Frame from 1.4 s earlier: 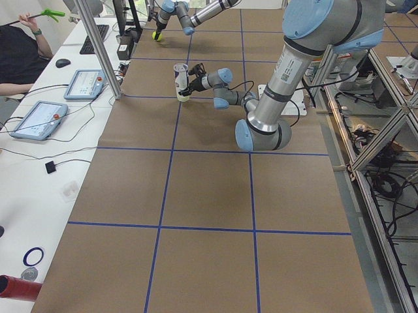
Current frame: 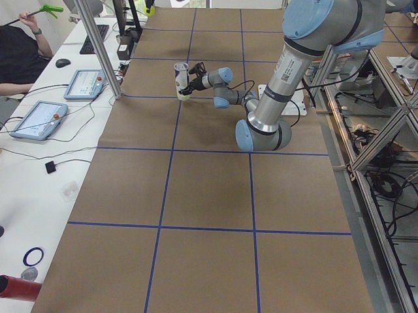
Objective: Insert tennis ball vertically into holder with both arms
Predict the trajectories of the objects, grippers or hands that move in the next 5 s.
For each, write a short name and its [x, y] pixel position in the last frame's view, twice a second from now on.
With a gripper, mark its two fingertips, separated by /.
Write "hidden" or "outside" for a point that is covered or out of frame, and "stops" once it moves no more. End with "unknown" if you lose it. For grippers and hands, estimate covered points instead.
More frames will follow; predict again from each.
yellow tennis ball: [150, 11] [159, 21] [169, 31] [178, 40] [178, 49] [178, 56] [181, 60] [184, 61] [186, 65] [187, 72] [188, 80]
robot's left gripper: [180, 92]/[186, 86] [180, 93]/[186, 86] [181, 93]/[187, 87] [184, 94]/[189, 88] [187, 95]/[193, 89] stops
robot's right gripper: [150, 13]/[152, 8] [172, 18]/[174, 15] [185, 37]/[186, 33] [181, 43]/[182, 40] [172, 50]/[174, 47] [177, 59]/[179, 55] [181, 62]/[182, 58] [184, 64]/[185, 60] [186, 66]/[186, 61] stops

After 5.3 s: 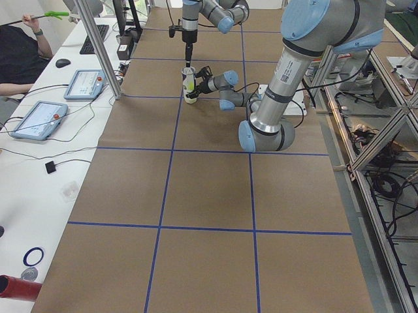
robot's left gripper: [187, 96]/[193, 90] [186, 96]/[194, 89] [187, 95]/[195, 87] [190, 98]/[198, 90] [200, 99]/[208, 91] [198, 97]/[207, 89] [169, 111]/[178, 101] [146, 141]/[156, 130] [138, 157]/[147, 146] [134, 174]/[144, 161] [134, 189]/[144, 171]
robot's right gripper: [188, 68]/[189, 61] [188, 67]/[189, 61] [188, 67]/[189, 60] [188, 65]/[189, 58] [180, 48]/[183, 44] [175, 31]/[177, 27] [178, 25]/[178, 19] [185, 25]/[184, 19] [186, 25]/[184, 19] [186, 23]/[184, 17] [188, 18]/[187, 12]

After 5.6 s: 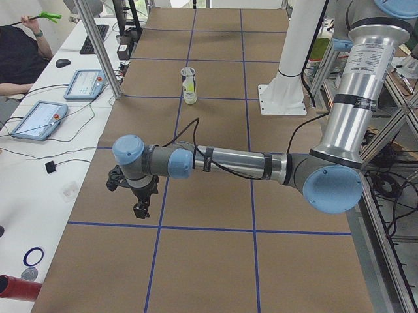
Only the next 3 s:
robot's left gripper: [148, 216]/[157, 195] [166, 225]/[172, 202] [173, 216]/[176, 193] stops

